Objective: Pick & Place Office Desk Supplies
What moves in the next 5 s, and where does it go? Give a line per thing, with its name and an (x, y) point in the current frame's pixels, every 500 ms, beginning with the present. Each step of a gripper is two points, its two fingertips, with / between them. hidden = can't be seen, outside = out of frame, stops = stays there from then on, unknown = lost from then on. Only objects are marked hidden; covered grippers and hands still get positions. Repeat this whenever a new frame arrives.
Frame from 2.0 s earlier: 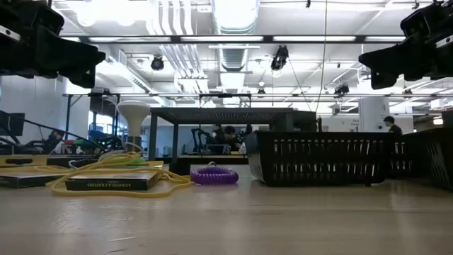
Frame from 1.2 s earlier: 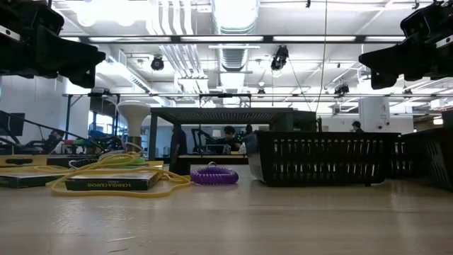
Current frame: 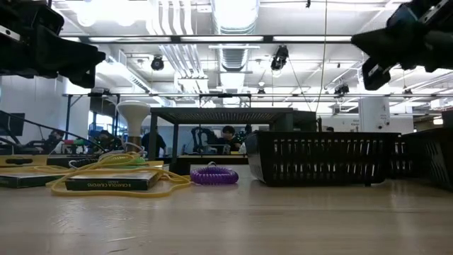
black plastic basket: (320, 158) (320, 158) (320, 158) (321, 158) (261, 79) (245, 53) (248, 68) (253, 89) (256, 99) stops
robot's right gripper: (349, 42)/(349, 42) (306, 72)/(305, 75) (305, 123)/(293, 129) (301, 153)/(296, 156) (267, 92)/(267, 92) (253, 48)/(253, 48) (270, 86)/(271, 86) (271, 100)/(271, 100) (267, 102)/(273, 105) (258, 51)/(266, 57) (295, 7)/(297, 17)

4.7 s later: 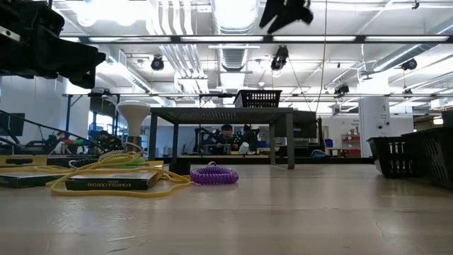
black plastic basket: (437, 157) (437, 157) (437, 157) (437, 157) (437, 157) (437, 157) (345, 126) (252, 95) (180, 72) (194, 83) (207, 94)
robot's right gripper: (261, 26)/(267, 32) (349, 23)/(346, 35) outside/(439, 101) outside outside outside (358, 10)/(358, 10) outside (168, 53)/(168, 53) (178, 69)/(178, 69) (186, 84)/(186, 84)

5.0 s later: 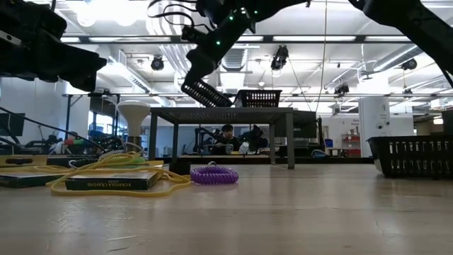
black plastic basket: (415, 157) (415, 157) (415, 157) (415, 157) (415, 157) (415, 157) (415, 157) (415, 157) (415, 157) (396, 140) (300, 55)
robot's right gripper: (186, 84)/(186, 84) (187, 86)/(189, 85) (183, 80)/(186, 79) (194, 86)/(195, 86) (194, 93)/(195, 92) (192, 83)/(193, 83) (245, 52)/(245, 54) (409, 68)/(399, 79) outside/(443, 136) (448, 155)/(443, 155) (289, 17)/(289, 18)

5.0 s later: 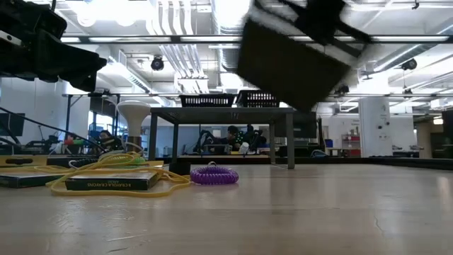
black plastic basket: (300, 55) (176, 29) (193, 80) (201, 87) (202, 90) (200, 95) stops
robot's left gripper: (105, 64)/(98, 59) (106, 66)/(98, 61) (106, 68)/(98, 64) (106, 70)/(98, 66) (106, 70)/(98, 66) (106, 70)/(98, 66) (106, 70)/(98, 66) (106, 70)/(98, 66) (106, 74)/(99, 70) (107, 76)/(99, 72) (107, 85)/(99, 82)
robot's right gripper: (289, 17)/(289, 18) (175, 5)/(175, 5) (189, 74)/(189, 74) (196, 83)/(196, 83) (196, 84)/(197, 84) (195, 81)/(198, 81) (185, 44)/(187, 46) (215, 94)/(216, 94) (205, 104)/(211, 110) (197, 152)/(205, 154) (210, 175)/(214, 174)

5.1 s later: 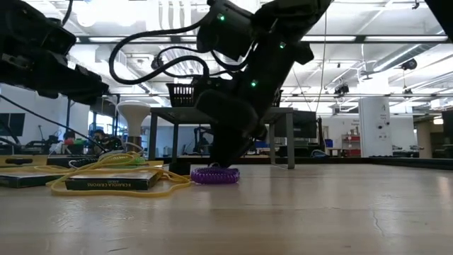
blue coil keychain: (221, 172) (231, 125) (243, 35) (246, 79) (245, 101) hidden hidden hidden hidden hidden hidden
robot's left gripper: (107, 88)/(99, 85) (106, 92)/(99, 89) (107, 94)/(99, 91) (112, 83)/(106, 77) (114, 81)/(109, 74) (119, 63)/(115, 56) (123, 83)/(119, 79) (127, 109)/(119, 108) (149, 141)/(138, 139) (171, 151)/(163, 150) (169, 156)/(164, 155)
robot's right gripper: (213, 175)/(216, 175) (217, 82)/(218, 82) (239, 32)/(240, 32) (245, 82)/(245, 82) (245, 104)/(246, 104) (244, 85)/(249, 87) (246, 19)/(248, 23) (263, 28)/(264, 33) (265, 47)/(265, 51) (263, 49)/(264, 52) (261, 51)/(262, 54)

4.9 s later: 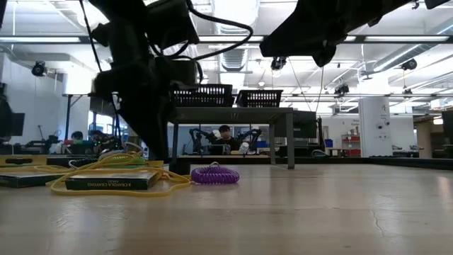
small black tape roll: (180, 168) (180, 168) (190, 154) (206, 18) (201, 64) (202, 86) (199, 97) hidden hidden hidden hidden
robot's left gripper: (166, 157)/(161, 157) (182, 164)/(176, 165) (192, 151)/(192, 151) (214, 9)/(214, 9) (208, 67)/(208, 67) (211, 86)/(211, 86) (209, 98)/(210, 98) (207, 94)/(211, 92) (196, 53)/(200, 50) (175, 9)/(174, 4) (124, 43)/(118, 34)
robot's right gripper: (261, 51)/(262, 54) (261, 52)/(262, 55) (261, 52)/(262, 55) (258, 53)/(260, 56) (254, 55)/(256, 57) (252, 55)/(254, 57) (252, 55)/(254, 57) (252, 55)/(254, 57) (252, 55)/(254, 57) (252, 55)/(254, 57) (251, 50)/(252, 53)

